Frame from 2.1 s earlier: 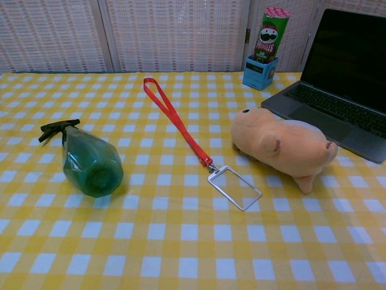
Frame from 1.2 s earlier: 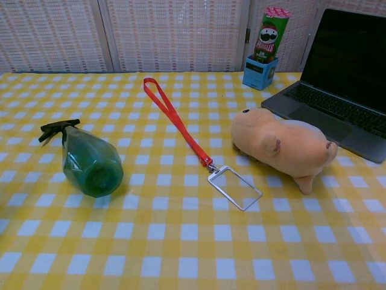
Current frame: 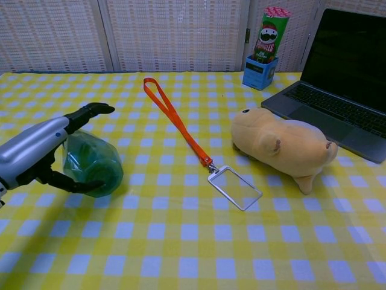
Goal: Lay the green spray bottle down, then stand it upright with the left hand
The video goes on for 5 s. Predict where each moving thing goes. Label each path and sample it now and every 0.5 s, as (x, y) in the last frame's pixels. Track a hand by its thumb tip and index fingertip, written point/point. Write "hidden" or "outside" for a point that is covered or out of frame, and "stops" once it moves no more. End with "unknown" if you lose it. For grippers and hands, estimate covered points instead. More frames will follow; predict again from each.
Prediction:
green spray bottle: (86, 158) (73, 155) (45, 146) (25, 132) (18, 119) (18, 121) (18, 121) (18, 121) (18, 121) (16, 121) (16, 114)
five-fingered robot hand: (104, 183)/(113, 109) (84, 181)/(93, 112) (38, 173)/(47, 106) (0, 158)/(8, 91) outside (8, 139)/(16, 85) (30, 140)/(32, 82) (31, 140)/(28, 86) (23, 145)/(18, 94) (17, 146)/(11, 98) (12, 141)/(9, 93)

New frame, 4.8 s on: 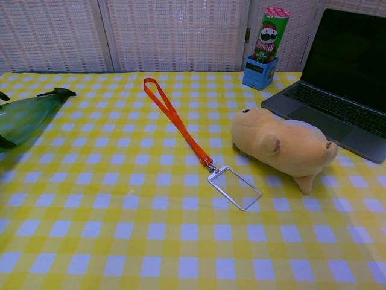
green spray bottle: (13, 121) (20, 103) (26, 122) (32, 138) (33, 140) (31, 138) (31, 138) (31, 138) (31, 138) (31, 137) (25, 129)
five-fingered robot hand: (15, 146)/(8, 100) (8, 134)/(9, 84) (3, 154)/(11, 102) (0, 169)/(17, 118) (0, 162)/(12, 109) outside (12, 118)/(32, 74) (63, 144)/(77, 109) (81, 143)/(91, 114) (86, 138)/(93, 120) (75, 133)/(82, 117)

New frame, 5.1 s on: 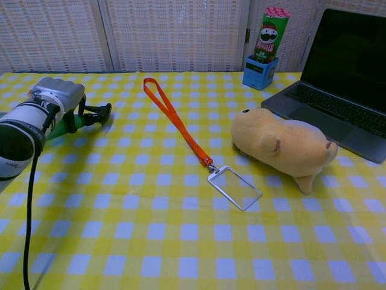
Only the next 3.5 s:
green spray bottle: (24, 127) (32, 84) (43, 67) (47, 89) (46, 93) stops
five-fingered robot hand: (73, 132)/(80, 115) (42, 60)/(39, 33) (3, 23)/(2, 4) (19, 40)/(10, 20) (24, 49)/(15, 29) (27, 53)/(18, 33) (26, 62)/(11, 32) outside

